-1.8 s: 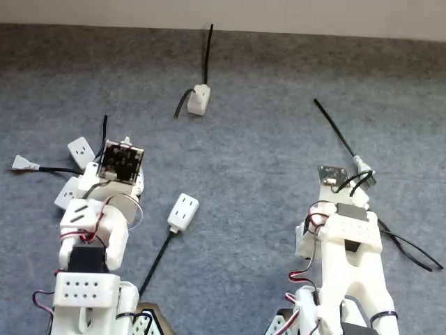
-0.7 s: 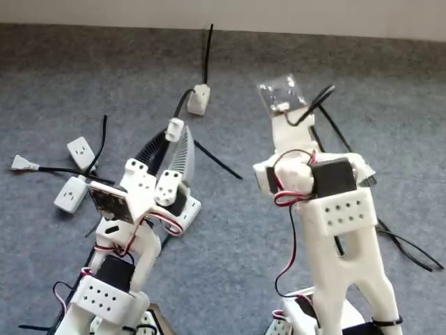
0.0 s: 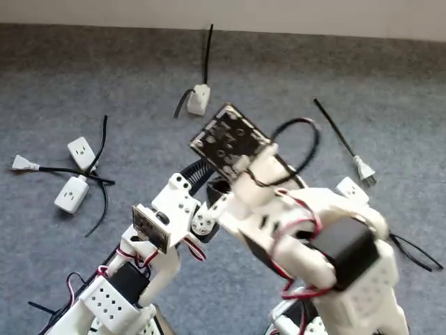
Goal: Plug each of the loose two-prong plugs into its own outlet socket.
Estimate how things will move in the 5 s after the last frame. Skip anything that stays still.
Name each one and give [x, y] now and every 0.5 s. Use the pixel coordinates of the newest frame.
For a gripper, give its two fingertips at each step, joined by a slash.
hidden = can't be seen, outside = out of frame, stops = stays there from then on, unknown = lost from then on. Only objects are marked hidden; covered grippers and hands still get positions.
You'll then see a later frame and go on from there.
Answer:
white plug with black cord: hidden hidden [234, 157] [235, 154] [234, 154] [233, 154] hidden hidden hidden hidden [181, 196]
left gripper: [225, 150]/[236, 161] [230, 151]/[240, 159] [232, 150]/[242, 157] [231, 148]/[242, 155] [231, 148]/[241, 154] [230, 147]/[240, 154] [191, 153]/[203, 157] [153, 158]/[165, 160] [159, 175]/[167, 181] [170, 190]/[178, 195] [174, 196]/[184, 192]
right gripper: [208, 184]/[220, 176] [231, 158]/[239, 149] [253, 139]/[259, 131] [266, 134]/[273, 128] [266, 132]/[273, 127] [266, 131]/[272, 126] [286, 170]/[294, 168] [307, 209]/[315, 210] [307, 226]/[316, 228] [305, 234]/[313, 236] [305, 234]/[313, 236]

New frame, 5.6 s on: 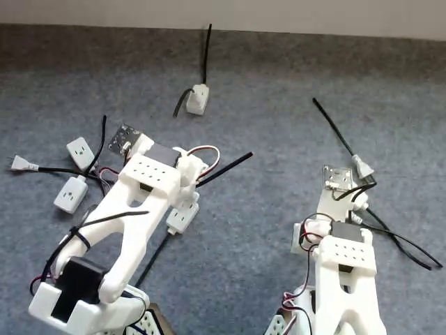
white plug with black cord: [184, 198] [184, 200] [185, 201] [186, 200] [187, 198] [191, 205] [189, 207] [187, 205] [181, 199] [179, 194] [174, 192]
left gripper: [178, 202]/[187, 195] [178, 204]/[187, 196] [179, 205]/[188, 197] [179, 203]/[188, 195] [180, 202]/[189, 194] [184, 208]/[194, 201] [183, 210]/[193, 203] [181, 208]/[191, 201] [175, 203]/[184, 194] [172, 197]/[181, 189] [168, 196]/[176, 187]

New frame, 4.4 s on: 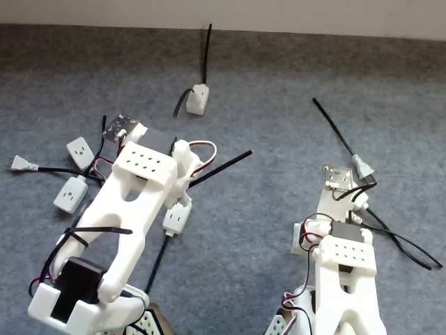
white plug with black cord: [180, 194] [174, 192] [175, 193] [177, 194] [178, 195] [179, 202] [180, 206] hidden hidden hidden hidden
white six-slot socket with black cord: [71, 194] [71, 194] [71, 194] [71, 194] [71, 194] [71, 194] [69, 193] [65, 191] [61, 188] stops
left gripper: [174, 198]/[183, 189] [168, 196]/[176, 186] [169, 197]/[177, 188] [170, 198]/[178, 189] [171, 200]/[179, 191] [172, 205]/[181, 197] [168, 207]/[178, 201] [155, 203]/[166, 203] [141, 200]/[155, 205] [139, 200]/[150, 211] [137, 200]/[145, 217]

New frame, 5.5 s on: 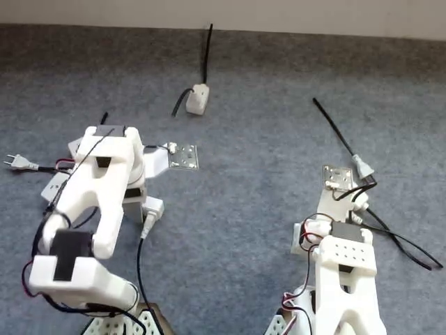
white plug with black cord: [151, 221] [158, 180] [190, 121] [209, 90] [204, 99] [203, 104] stops
white six-slot socket with black cord: [145, 205] [147, 169] hidden [191, 93] [186, 101] [185, 104] stops
white six-slot socket with black cord: [59, 187] [59, 187] [59, 187] [59, 187] [59, 187] [59, 187] [59, 187] [59, 187] [58, 186] [54, 180] [50, 177]
white socket and plug assembly: [198, 99] [198, 99] [197, 97] [198, 92] [196, 87] [189, 83] [184, 80] stops
left gripper: [135, 200]/[140, 223] [139, 163]/[149, 182] [164, 115]/[175, 131] [178, 89]/[197, 104] [152, 96]/[185, 109] [82, 111]/[121, 117] [40, 138]/[82, 143] [43, 171]/[80, 191] [44, 183]/[67, 203] [40, 179]/[57, 195] [40, 180]/[61, 198]

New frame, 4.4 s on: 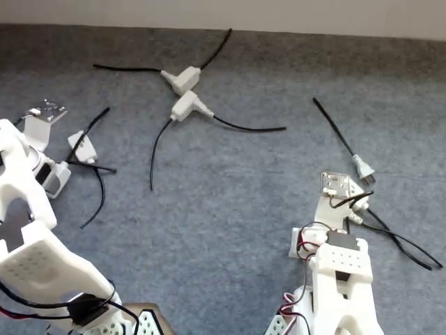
white six-slot socket with black cord: [54, 181] [51, 178] [55, 174] [74, 172] [151, 193] [191, 214] stops
white three-hole socket with black cord: [83, 147] [84, 147] [91, 145] [93, 145] [93, 145] [93, 145] [93, 145] hidden [93, 145] stops
left gripper: [40, 179]/[56, 195] [40, 180]/[60, 197] [42, 176]/[60, 195] [59, 175]/[74, 196] [137, 194]/[147, 220] [176, 209]/[190, 242] [167, 210]/[187, 244] [133, 182]/[160, 208] [73, 156]/[110, 159] [33, 160]/[68, 137] [23, 164]/[48, 139]

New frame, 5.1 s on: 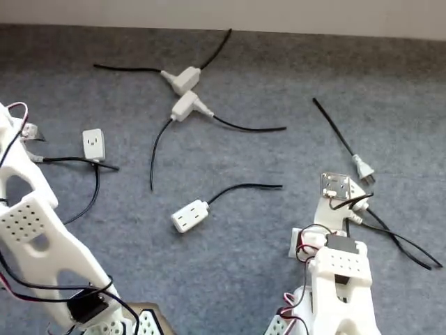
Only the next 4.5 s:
white plug with black cord: [26, 156] [26, 156] [26, 156] [26, 157] [26, 158] [26, 158] [26, 154] [25, 137] hidden hidden
left gripper: [21, 164]/[45, 140] [22, 167]/[44, 142] [21, 166]/[36, 144] [23, 167]/[36, 151] [16, 161]/[25, 146] [15, 162]/[27, 137] [23, 163]/[35, 146] [21, 145]/[32, 132] [53, 124]/[66, 120] [95, 116]/[107, 122]

